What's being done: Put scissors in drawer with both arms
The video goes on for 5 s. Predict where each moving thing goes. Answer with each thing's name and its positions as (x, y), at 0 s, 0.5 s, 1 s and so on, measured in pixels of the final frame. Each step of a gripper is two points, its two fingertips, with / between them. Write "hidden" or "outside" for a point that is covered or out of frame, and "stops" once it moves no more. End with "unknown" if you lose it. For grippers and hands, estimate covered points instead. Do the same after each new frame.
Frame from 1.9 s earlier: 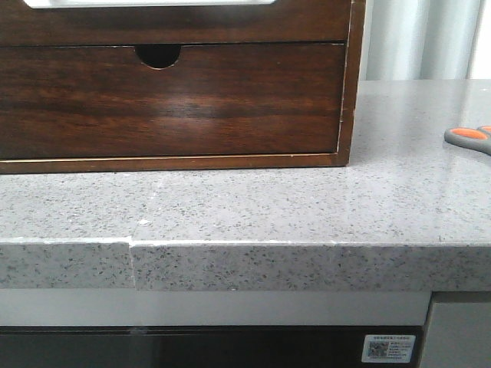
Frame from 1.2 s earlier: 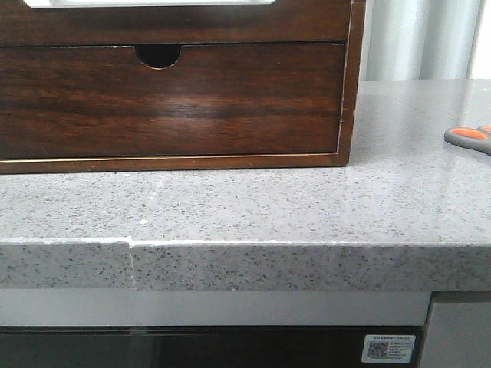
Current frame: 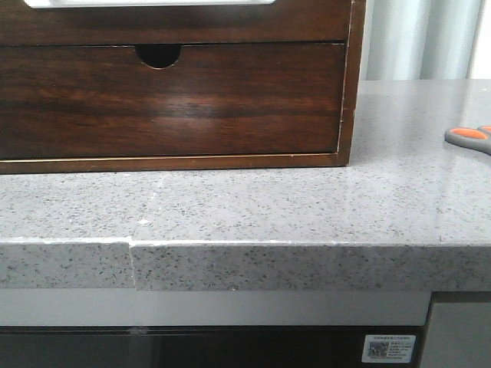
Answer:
dark wooden drawer with white handle: (173, 21) (173, 21) (173, 21) (173, 21) (173, 21) (173, 21) (173, 21) (173, 21) (174, 21) (180, 23) (192, 28)
left gripper: outside outside outside outside outside outside (58, 27)/(62, 36) (72, 14)/(76, 21) (79, 3)/(84, 7) outside outside

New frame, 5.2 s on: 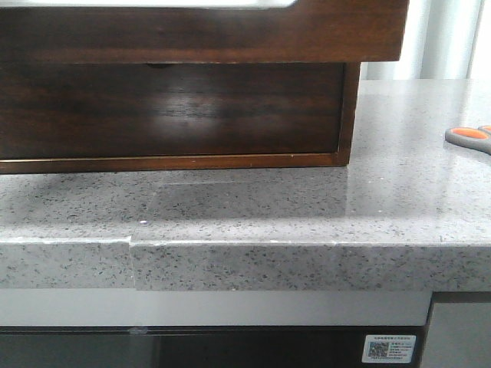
grey and orange scissors: (477, 140) (477, 140) (477, 140) (477, 140) (477, 140) (472, 141) (468, 141) (465, 141) (466, 135) (473, 110) hidden

